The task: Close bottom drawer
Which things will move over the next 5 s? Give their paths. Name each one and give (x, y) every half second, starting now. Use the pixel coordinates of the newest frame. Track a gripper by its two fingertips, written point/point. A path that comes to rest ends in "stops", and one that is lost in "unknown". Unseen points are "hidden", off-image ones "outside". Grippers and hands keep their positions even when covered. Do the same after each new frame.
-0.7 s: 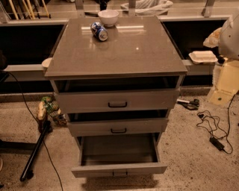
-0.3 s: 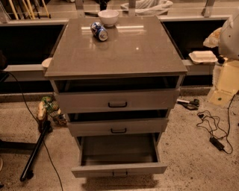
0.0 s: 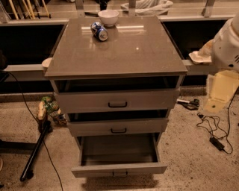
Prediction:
robot gripper with yellow fingers: (198, 54)/(208, 113) (168, 95)/(180, 145) (156, 111)/(167, 158) (152, 115)/(161, 161) (146, 123)/(153, 167) (139, 133)/(145, 174) (133, 143)/(138, 182) (133, 147)/(138, 184) (132, 150)/(138, 186) (132, 155)/(138, 188) (135, 160)/(142, 190)

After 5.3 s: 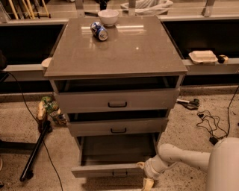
grey drawer with black handle: (119, 155) (119, 155) (119, 155) (119, 155) (119, 153) (119, 148) (119, 145) (119, 145) (119, 145) (119, 143) (118, 139)
robot gripper with yellow fingers: (137, 164)/(144, 190) (136, 176)/(139, 189) (136, 179)/(137, 182) (136, 175)/(138, 178) (137, 173)/(139, 176) (139, 162)/(143, 184) (139, 158)/(145, 187) (138, 160)/(140, 177) (139, 162)/(139, 166) (139, 158)/(140, 161) (137, 153)/(139, 155)

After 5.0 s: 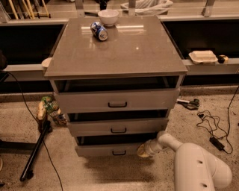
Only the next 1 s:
robot gripper with yellow fingers: (137, 153)/(139, 155) (138, 150)/(140, 158) (140, 147)/(144, 170)

